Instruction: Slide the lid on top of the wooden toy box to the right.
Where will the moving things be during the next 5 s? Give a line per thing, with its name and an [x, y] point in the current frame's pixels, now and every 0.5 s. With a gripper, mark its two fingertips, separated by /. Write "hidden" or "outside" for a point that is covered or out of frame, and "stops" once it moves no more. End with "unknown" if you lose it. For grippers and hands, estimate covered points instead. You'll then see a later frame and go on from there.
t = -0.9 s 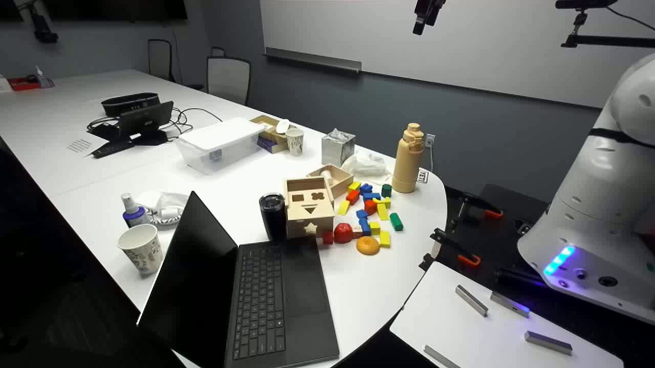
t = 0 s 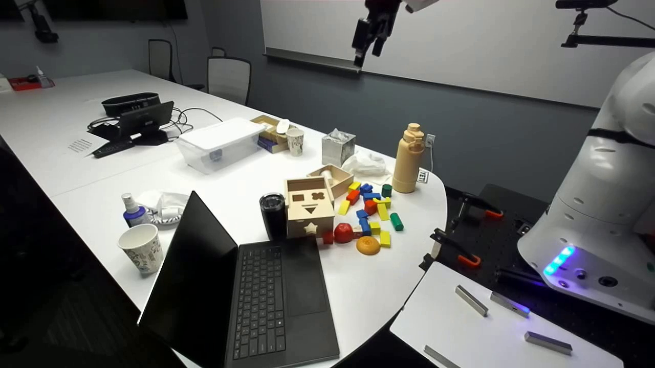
gripper: [374, 55]/[358, 65] [323, 116]/[300, 124] [303, 179]/[275, 181] [298, 207]/[269, 210] [291, 223]/[259, 224] [309, 232]/[277, 235] [328, 225]/[297, 231] [333, 218]/[303, 226] [332, 210]/[303, 219] [334, 206]/[305, 216] [339, 198]/[311, 211]

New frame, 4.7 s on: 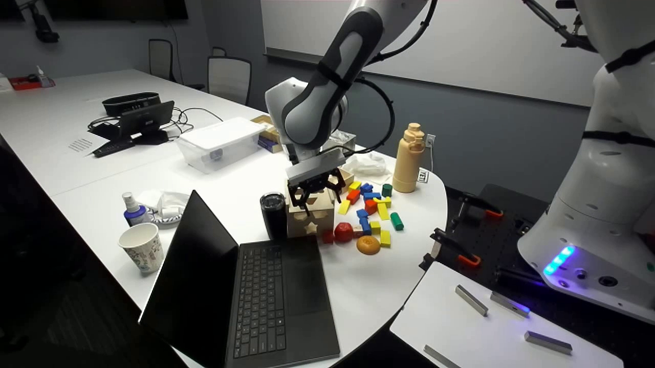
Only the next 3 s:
gripper: [337, 202]/[309, 214] [339, 194]/[312, 208] [336, 194]/[309, 208] [335, 195]/[308, 209] [335, 198]/[309, 212] [337, 197]/[311, 211] [316, 194]/[290, 207]

